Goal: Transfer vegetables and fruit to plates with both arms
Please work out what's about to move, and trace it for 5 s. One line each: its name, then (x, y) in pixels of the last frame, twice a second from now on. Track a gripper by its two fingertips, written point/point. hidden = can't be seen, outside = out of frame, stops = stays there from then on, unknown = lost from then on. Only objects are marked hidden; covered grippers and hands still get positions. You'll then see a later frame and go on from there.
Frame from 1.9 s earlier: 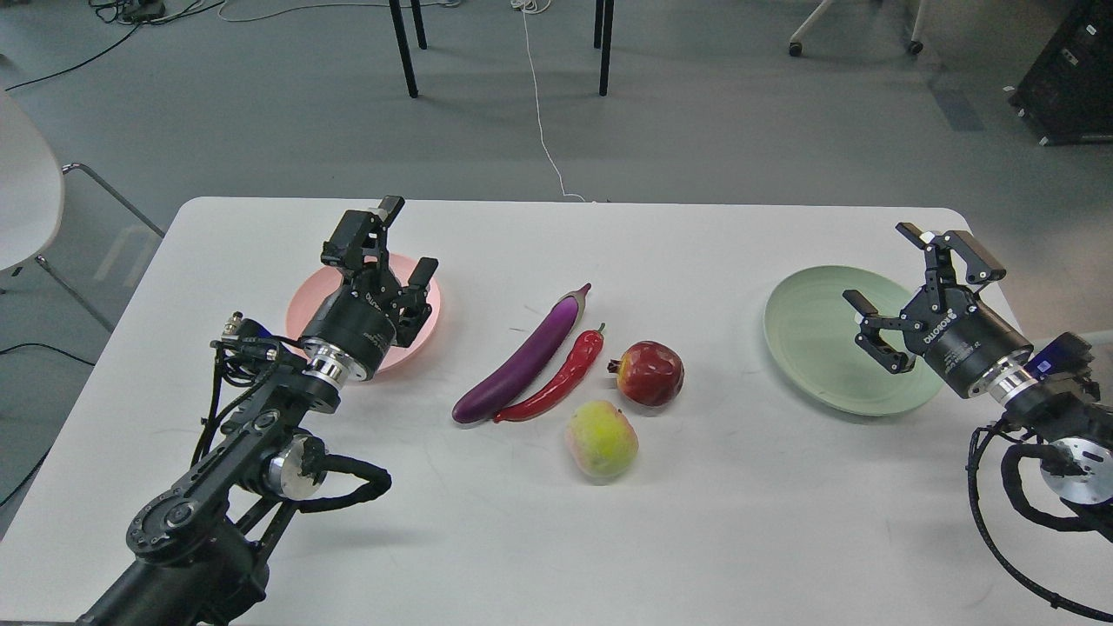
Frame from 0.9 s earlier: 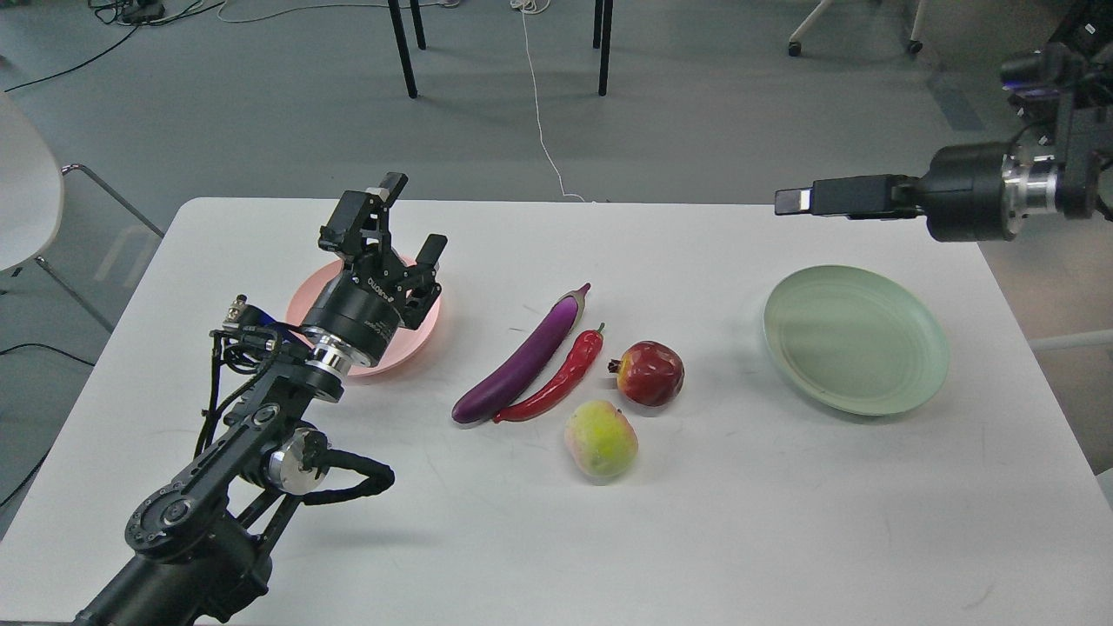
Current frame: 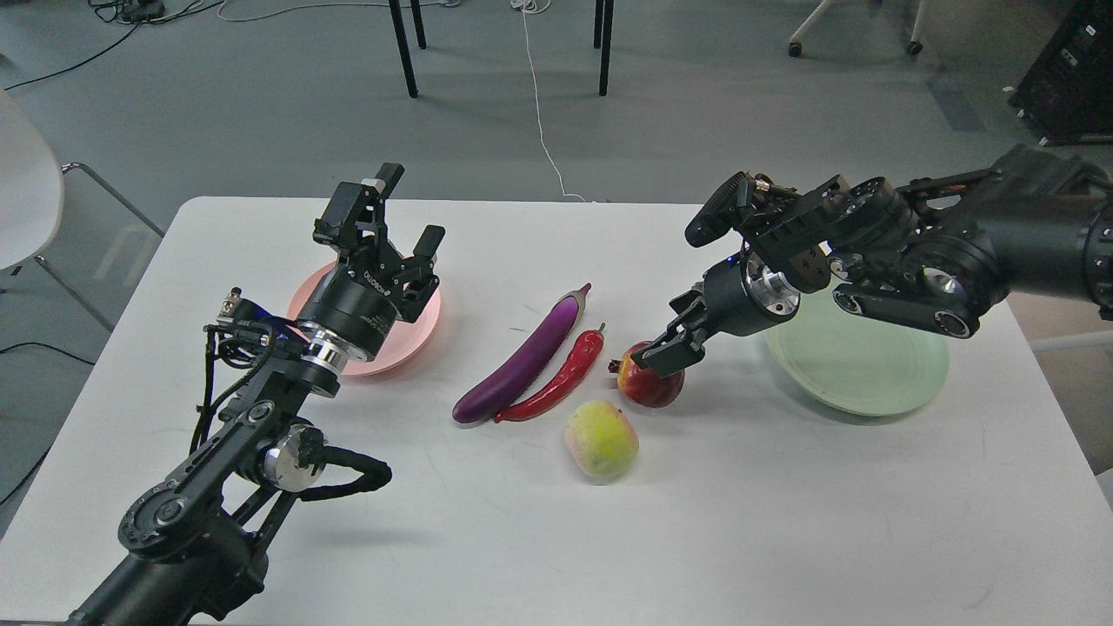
red pomegranate: (649, 374) (649, 374) (643, 374) (762, 308) (877, 247) (892, 285) (867, 283) (864, 282) hidden hidden hidden
robot's right gripper: (643, 362)/(679, 314) (638, 381)/(673, 333) (636, 386)/(658, 354) (658, 320)/(675, 297) (865, 254)/(888, 231) (880, 295)/(908, 267) (857, 306)/(900, 258) (790, 258)/(837, 217) (627, 299)/(671, 267) (592, 416)/(630, 370) (580, 447)/(615, 399)

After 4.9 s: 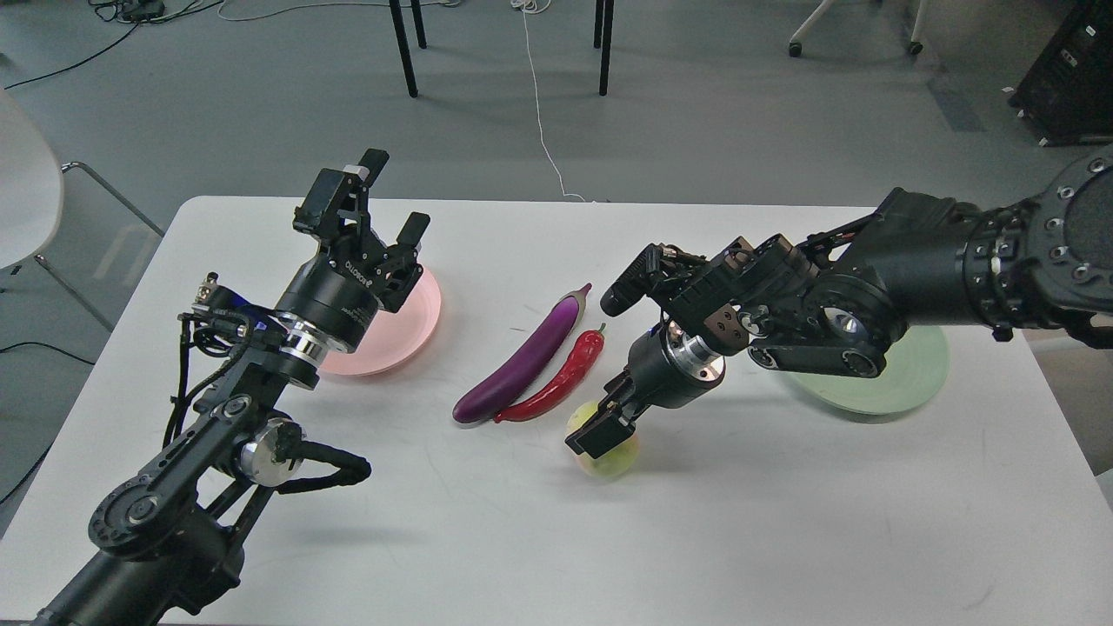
yellow-green peach: (602, 440) (602, 440) (600, 398) (795, 295) (822, 318) (822, 330) (819, 335) (836, 344) (820, 351) (826, 350) (839, 351)
robot's left gripper: (376, 152)/(418, 210) (374, 152)/(415, 209) (372, 151)/(413, 209) (376, 146)/(418, 204) (376, 146)/(418, 205) (376, 146)/(418, 204) (363, 128)/(409, 186) (596, 265)/(566, 263) (557, 346)/(522, 302) (536, 369)/(506, 330) (534, 375)/(511, 347)
robot's right gripper: (580, 444)/(615, 395) (589, 453)/(614, 417) (591, 414)/(610, 388) (782, 307)/(805, 282) (838, 354)/(881, 315) (832, 346)/(877, 305) (793, 181)/(822, 215) (918, 174)/(869, 246) (934, 198)/(884, 267) stops

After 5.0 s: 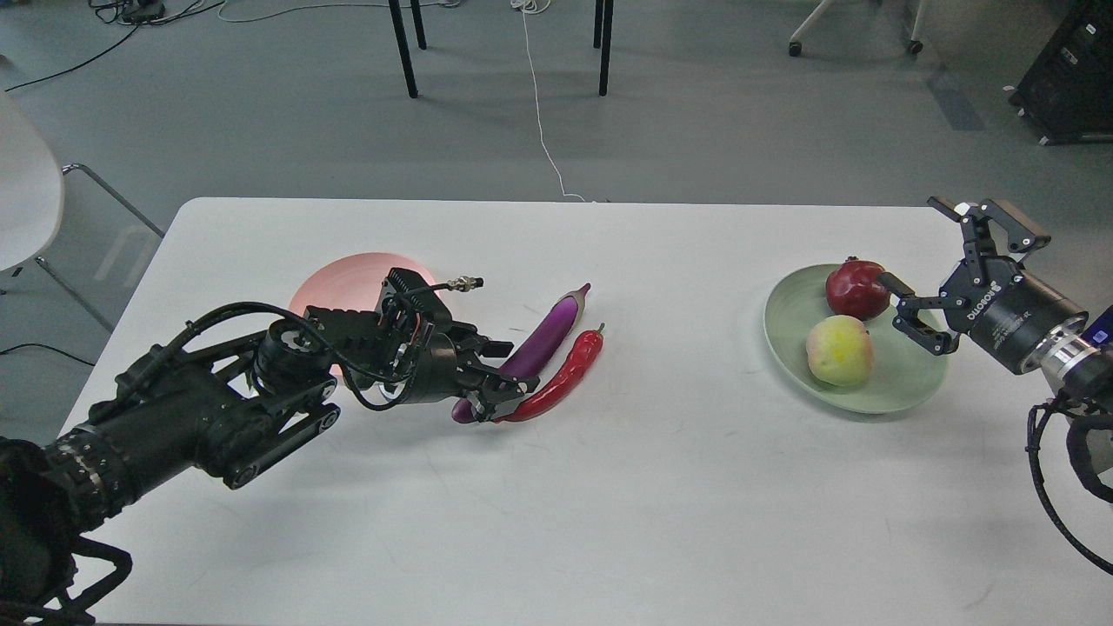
purple eggplant: (523, 360) (530, 346) (491, 283) (372, 293) (354, 311) (355, 319) stops
red chili pepper: (558, 379) (558, 379) (558, 379) (558, 379) (558, 379) (558, 379) (558, 379) (558, 379) (558, 379) (558, 379) (567, 354)
robot's left gripper: (533, 375)/(512, 348) (521, 364)/(515, 357) (497, 284)/(490, 276) (349, 298)/(341, 290) (352, 322)/(322, 295) (353, 316)/(313, 281) (539, 305)/(508, 254) (594, 396)/(565, 340) (594, 390)/(562, 340) (575, 384)/(564, 366) (572, 355)/(567, 347)
robot's right gripper: (935, 201)/(886, 270) (933, 205)/(884, 274) (933, 213)/(884, 281) (935, 212)/(887, 280) (932, 219)/(884, 287) (932, 220)/(884, 288) (932, 223)/(884, 291) (937, 230)/(890, 297) stops

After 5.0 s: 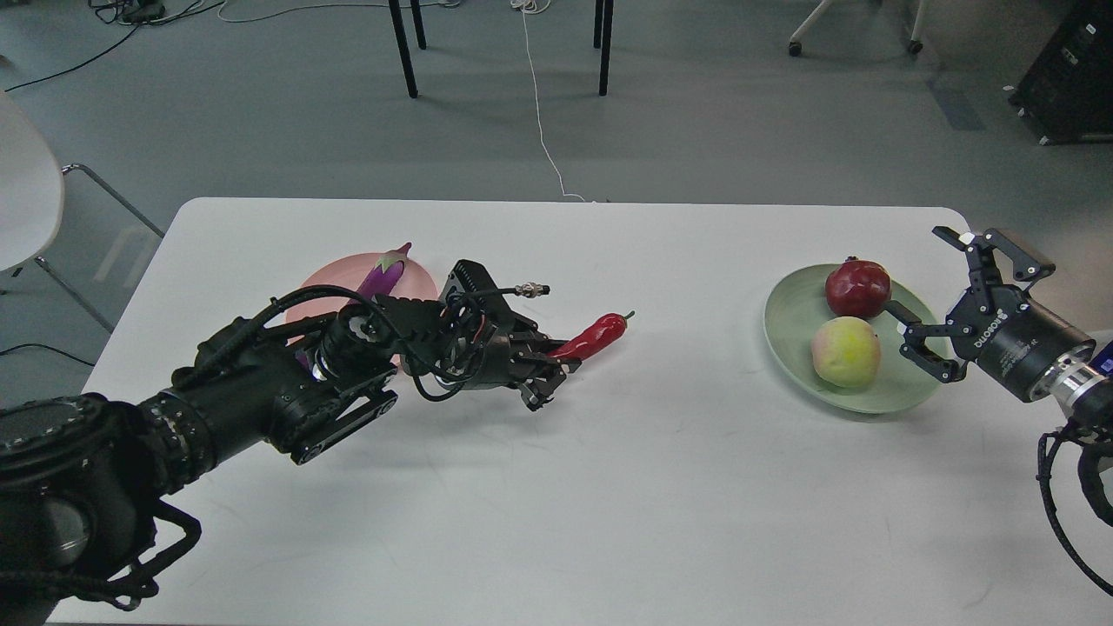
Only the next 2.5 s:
red chili pepper: (567, 353) (437, 311) (405, 316) (391, 321) (383, 327) (384, 327)
robot's left gripper: (569, 352)/(564, 344) (437, 316)/(431, 307) (407, 325)/(396, 309) (414, 338)/(384, 296) (510, 267)/(467, 228) (440, 87)/(449, 145)
robot's right gripper: (942, 230)/(894, 298) (940, 231)/(892, 298) (937, 231)/(888, 299) (936, 231)/(888, 299) (939, 220)/(889, 288) (918, 196)/(864, 263)

